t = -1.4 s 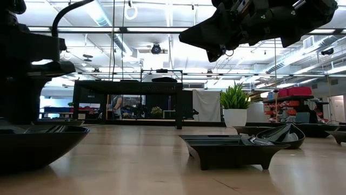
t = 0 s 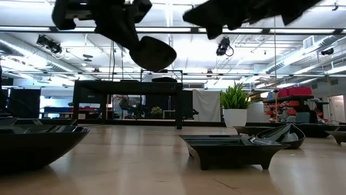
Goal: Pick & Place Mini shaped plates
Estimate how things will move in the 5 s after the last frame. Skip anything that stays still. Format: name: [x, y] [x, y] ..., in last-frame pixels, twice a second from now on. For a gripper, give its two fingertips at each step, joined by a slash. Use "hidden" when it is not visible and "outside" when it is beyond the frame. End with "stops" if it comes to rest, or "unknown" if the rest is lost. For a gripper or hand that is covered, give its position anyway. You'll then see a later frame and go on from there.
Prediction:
black teardrop-shaped mini plate: [153, 54] [159, 56] [165, 59] [171, 61] [173, 53] [175, 44] [167, 65] [167, 72] [165, 77] [164, 79] [164, 80]
robot's left gripper: [140, 52]/[140, 52] [150, 59]/[149, 60] [151, 58]/[151, 58] [160, 51]/[157, 52] [141, 68]/[135, 67] [148, 82]/[145, 82] [160, 71]/[159, 70] [162, 68]/[162, 67] stops
robot's right gripper: [186, 17]/[184, 19] [172, 39]/[167, 40] [170, 51]/[167, 51] [173, 57]/[173, 57] [190, 80]/[190, 80] [183, 40]/[183, 40] [167, 64]/[167, 64] [167, 73]/[166, 72] [168, 75]/[167, 74] [171, 66]/[169, 62] [176, 65]/[176, 64]

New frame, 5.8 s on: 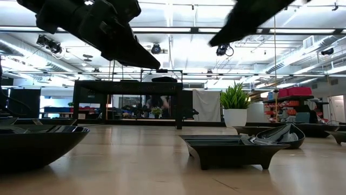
black square mini plate: [254, 132] [254, 132] [254, 132] [235, 101] [216, 71] [207, 48] [205, 43] [201, 41] [186, 46] [155, 51] [130, 54]
robot's left gripper: [160, 66]/[159, 65] [149, 73]/[147, 71] [152, 74]/[151, 73] [152, 74]/[152, 73] [171, 17]/[167, 13] [199, 22]/[193, 16] [198, 33]/[195, 30] [195, 31]/[195, 30] [188, 33]/[188, 33] [140, 32]/[140, 32] [127, 64]/[127, 64]
robot's right gripper: [210, 45]/[210, 45] [271, 98]/[264, 98] [276, 131]/[266, 125] [265, 130]/[263, 129] [233, 76]/[233, 76] [224, 47]/[224, 47] [224, 46]/[224, 46] [224, 46]/[223, 46] [224, 4]/[214, 7] [223, 3]/[213, 13] [221, 1]/[214, 7]

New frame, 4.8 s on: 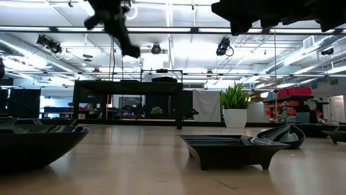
black square mini plate: [131, 50] [130, 60] [129, 70] [128, 79] stops
robot's left gripper: [129, 47]/[129, 47] [133, 69]/[133, 70] [131, 75]/[131, 75] [129, 73]/[128, 77] [123, 65]/[124, 66] [134, 48]/[134, 48] [92, 44]/[85, 41] [9, 73]/outside outside outside outside
robot's right gripper: [222, 1]/[214, 8] [220, 1]/[214, 6] outside/[214, 5] outside/[214, 5] [220, 0]/[214, 6] [214, 7]/[209, 12] [213, 0]/[208, 6] [213, 1]/[208, 7] [213, 4]/[208, 10] stops

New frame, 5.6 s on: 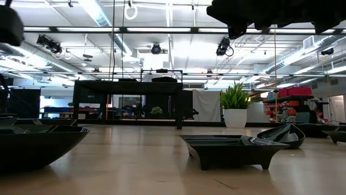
black curved mini plate: hidden hidden [103, 60] [106, 66] [104, 72] [103, 76] [102, 77] [102, 79] stops
robot's left gripper: outside [67, 63]/[67, 63] [99, 59]/[99, 59] [101, 79]/[101, 79] [100, 74]/[100, 74] [98, 77]/[98, 77] [98, 77]/[99, 77] [95, 72]/[98, 72] [101, 71]/[103, 71] [95, 73]/[96, 73] [96, 78]/[96, 78]
robot's right gripper: [213, 6]/[209, 11] [213, 6]/[209, 11] [209, 11]/[205, 16] stops

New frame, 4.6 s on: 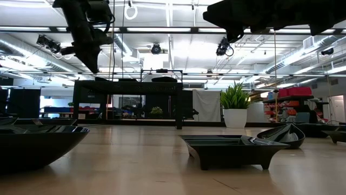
robot's left gripper: [95, 73]/[95, 73] [98, 79]/[98, 79] [99, 63]/[100, 63] [106, 41]/[106, 41] [48, 53]/[47, 52] outside outside outside outside outside [6, 106]/[6, 106]

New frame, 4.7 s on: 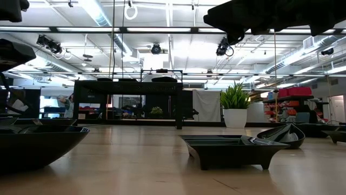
black square mini plate: hidden [55, 81] [112, 33] [129, 38] [130, 57] [132, 76] [130, 77] [129, 79] stops
robot's left gripper: outside [55, 63]/[54, 63] [107, 36]/[107, 36] [128, 37]/[128, 37] [132, 62]/[132, 62] [131, 73]/[131, 73] [129, 74]/[129, 74] [129, 69]/[128, 71] [130, 60]/[130, 61] [129, 77]/[129, 77] [132, 66]/[132, 66]

